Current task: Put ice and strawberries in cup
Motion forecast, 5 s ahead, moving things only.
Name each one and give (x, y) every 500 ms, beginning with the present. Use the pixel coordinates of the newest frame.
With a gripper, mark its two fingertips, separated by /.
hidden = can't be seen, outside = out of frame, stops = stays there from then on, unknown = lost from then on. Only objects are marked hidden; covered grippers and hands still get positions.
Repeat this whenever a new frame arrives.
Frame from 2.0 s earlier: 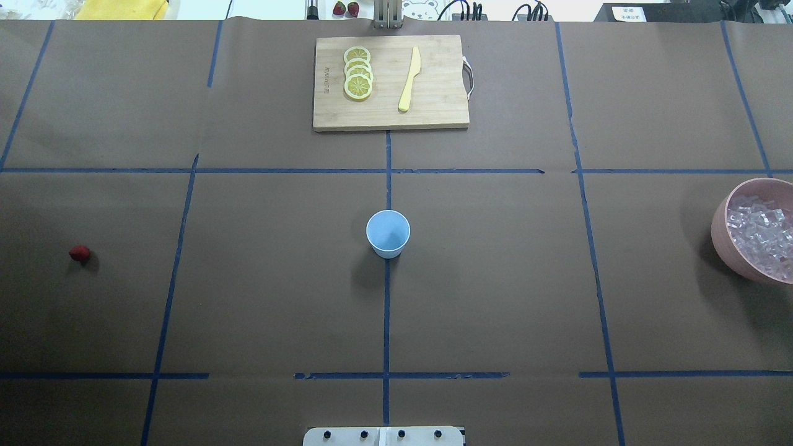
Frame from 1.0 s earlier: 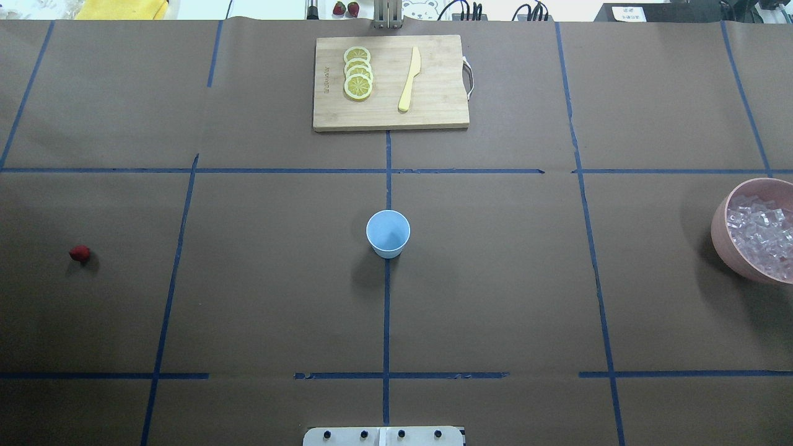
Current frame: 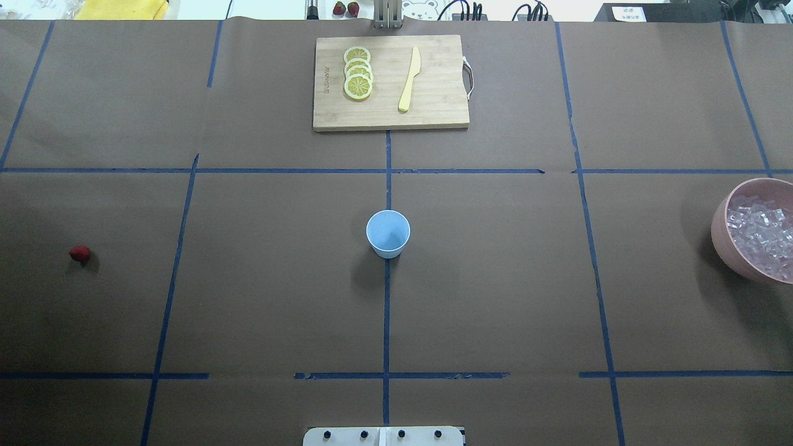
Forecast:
robot's right gripper: outside (769, 203)/outside (747, 217)/outside (749, 227)/outside (753, 232)/outside (751, 232)/(792, 252) (748, 233)/(789, 251) (749, 233)/(786, 250) (750, 234)/(784, 249) (757, 237)/(772, 244) (756, 233)/(768, 239)

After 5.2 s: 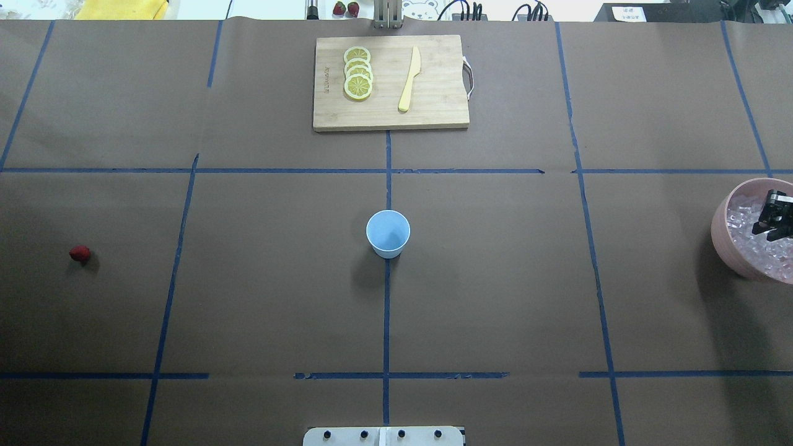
clear ice cube: (762, 235) (750, 213) (631, 197) (536, 207) (452, 225) (389, 238) stops
robot's right gripper: (755, 230)/(767, 235) (744, 208)/(756, 214) (630, 186)/(640, 193) (454, 207)/(465, 214) (395, 230)/(406, 236) (383, 231)/(394, 237) (380, 229)/(392, 236) (372, 222)/(398, 237) (424, 198)/(459, 221) (582, 188)/(633, 207) (740, 195)/outside

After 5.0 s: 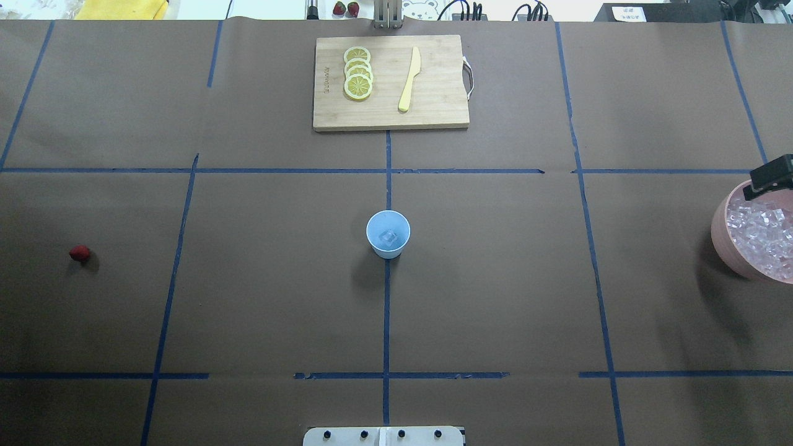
clear ice cube: (786, 247) (786, 247) (786, 247) (786, 247) (786, 247) (786, 247) (786, 247) (786, 239) (787, 231) (788, 222) (654, 212)
robot's right gripper: (746, 196)/outside outside outside (784, 240)/outside (780, 243)/outside (780, 243)/outside (779, 241)/outside (781, 240)/outside (786, 238)/outside (788, 221)/outside (691, 194)/(704, 196)

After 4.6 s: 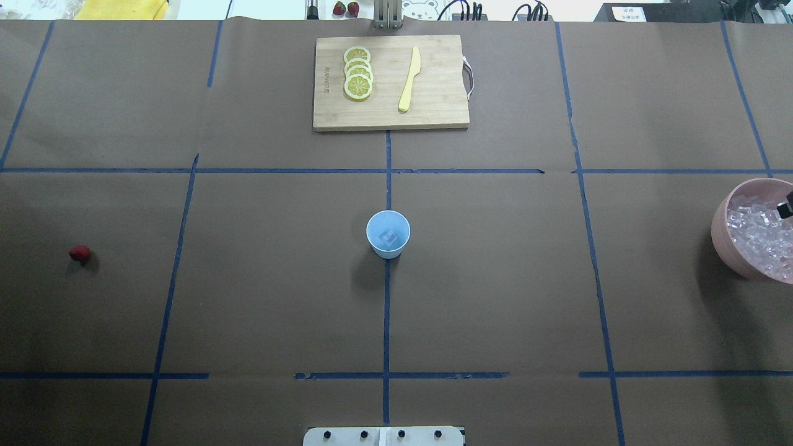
clear ice cube: (788, 221) (616, 210) (468, 211) (390, 233) (387, 238) stops
robot's right gripper: (780, 214)/outside (647, 191)/(660, 194) (439, 204)/(452, 209) (384, 230)/(397, 235) (381, 231)/(396, 238) (378, 217)/(414, 234) (476, 200)/(525, 216) (643, 192)/(695, 195) (752, 203)/outside (765, 206)/outside (753, 209)/outside

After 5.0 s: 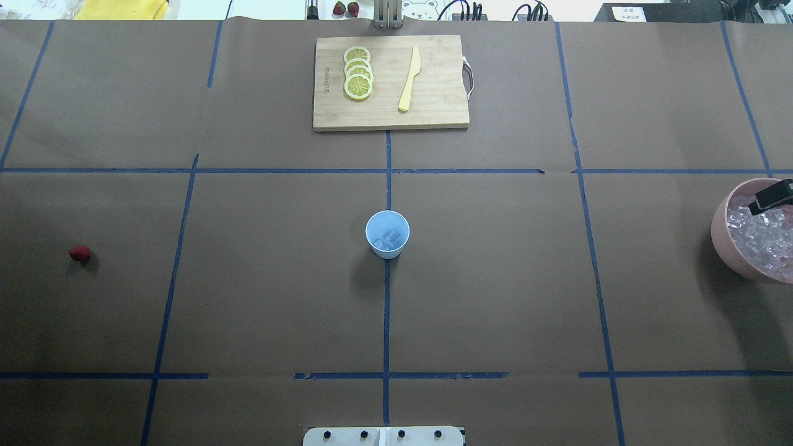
clear ice cube: (772, 227) (772, 227) (772, 227) (773, 220) (738, 194) (610, 192) (461, 213) (397, 225) (391, 232) (390, 238) (390, 242)
robot's right gripper: (753, 210)/(792, 206) (750, 218)/(789, 214) (756, 222)/(782, 220) (765, 221)/(775, 220) (750, 184)/(762, 184) (602, 183)/(613, 185) (431, 212)/(443, 216) (390, 219)/(402, 223) (383, 222)/(402, 229) (374, 210)/(413, 223) (467, 173)/(517, 195)

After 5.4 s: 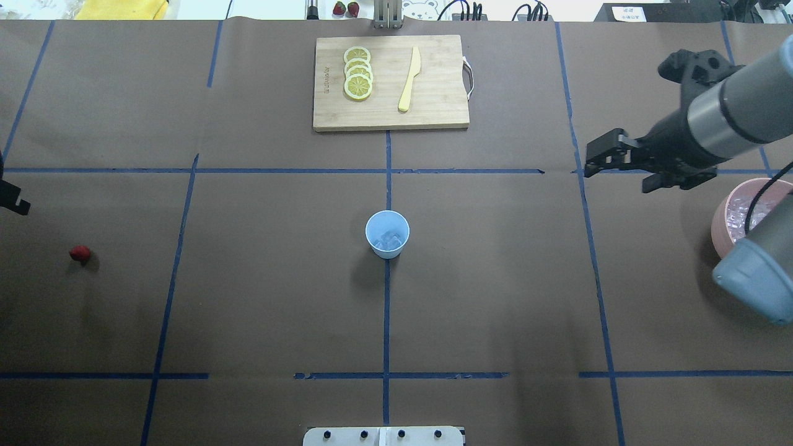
red strawberry: (81, 254) (81, 254) hidden hidden hidden hidden hidden (84, 245) (123, 216) (229, 206) (337, 212)
robot's left gripper: outside/(25, 210) (30, 248)/(77, 250) (46, 258)/(92, 262) (57, 259)/(102, 264) (61, 257)/(105, 262) (60, 250)/(102, 255) (68, 250)/(95, 253) (76, 247)/(92, 249) (101, 217)/(119, 217) (225, 203)/(244, 200) (349, 210)/(367, 207)
robot's right gripper: (589, 172)/(641, 186) (705, 168)/(758, 173) (732, 168)/(784, 172) stops

